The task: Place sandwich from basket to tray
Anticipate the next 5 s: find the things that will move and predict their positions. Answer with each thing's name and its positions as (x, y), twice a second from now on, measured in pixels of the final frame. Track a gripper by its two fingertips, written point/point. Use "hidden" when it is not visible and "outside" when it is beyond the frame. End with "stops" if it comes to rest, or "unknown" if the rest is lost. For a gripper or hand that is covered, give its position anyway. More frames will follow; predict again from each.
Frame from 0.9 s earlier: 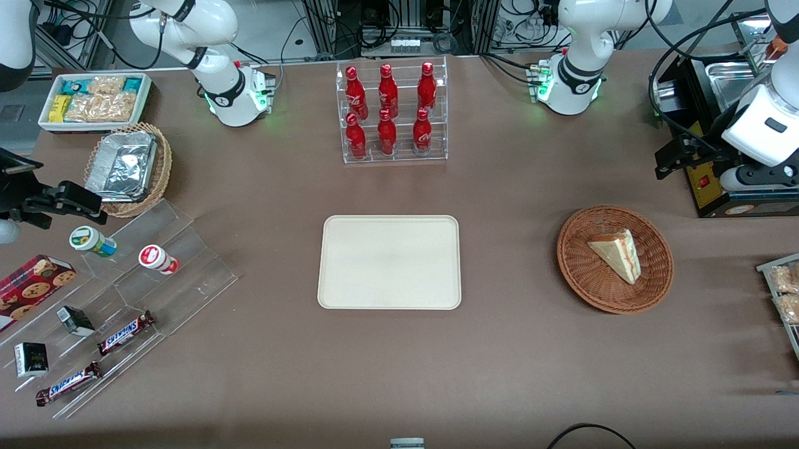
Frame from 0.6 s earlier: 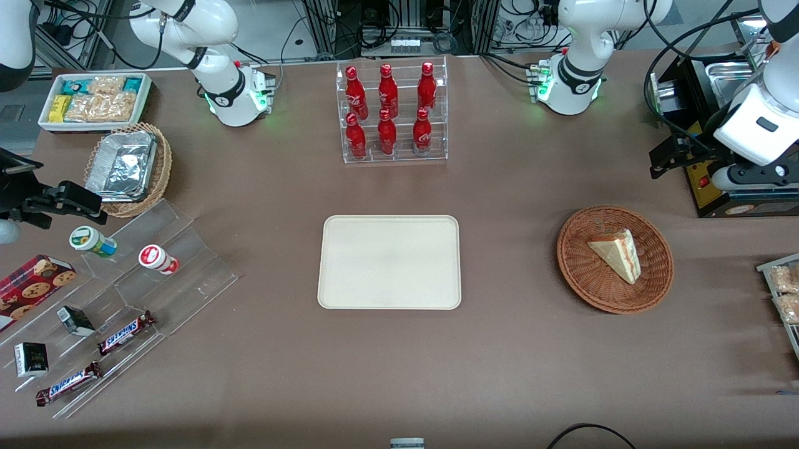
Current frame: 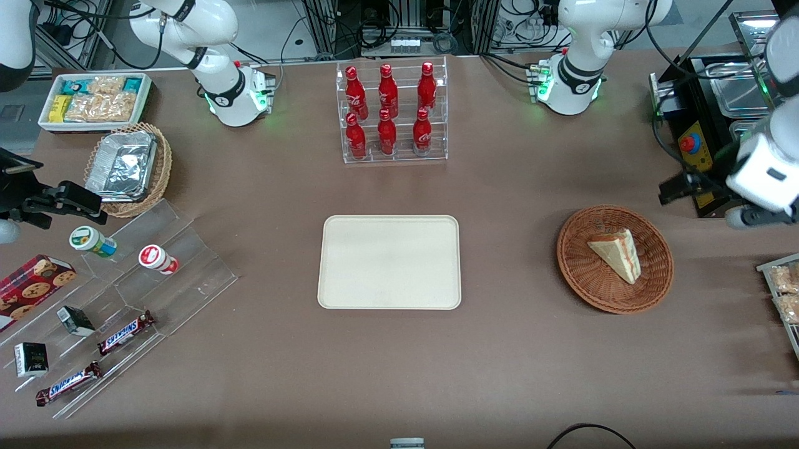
triangular sandwich: (618, 254) (618, 254) (618, 254) (618, 254) (618, 254) (591, 260) (547, 270) (496, 273) (440, 271) (436, 271) hidden
gripper: (664, 201)/(712, 194) (669, 247)/(706, 230) (639, 260)/(666, 238) (617, 262)/(638, 239) (605, 256)/(622, 237) (599, 251)/(608, 243) (553, 255)/(564, 251) (471, 257)/(483, 256) (436, 260)/(448, 259) (431, 262)/(446, 262) (421, 271)/(455, 268)

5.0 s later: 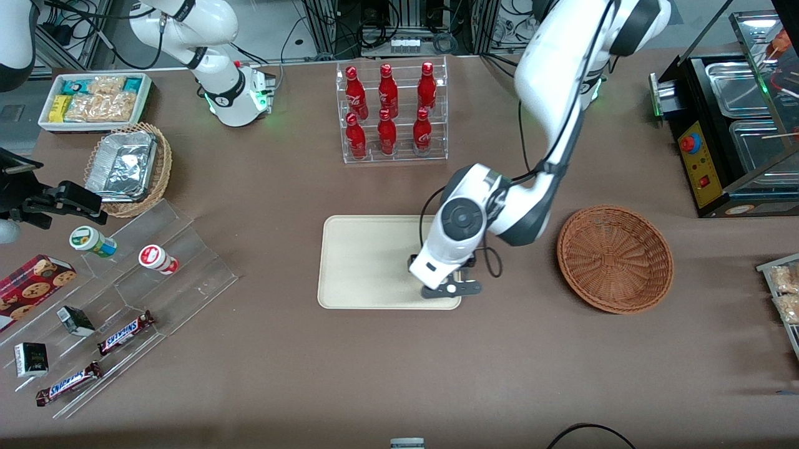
gripper: (422, 271)/(457, 268) (493, 281)/(531, 269) (563, 275)/(602, 263) (582, 254)/(623, 242) (610, 241)/(652, 230) (633, 222)/(678, 213) (653, 201)/(702, 193) (648, 200)/(697, 192) (648, 189)/(698, 183) (650, 182)/(700, 175) (643, 180)/(692, 175)

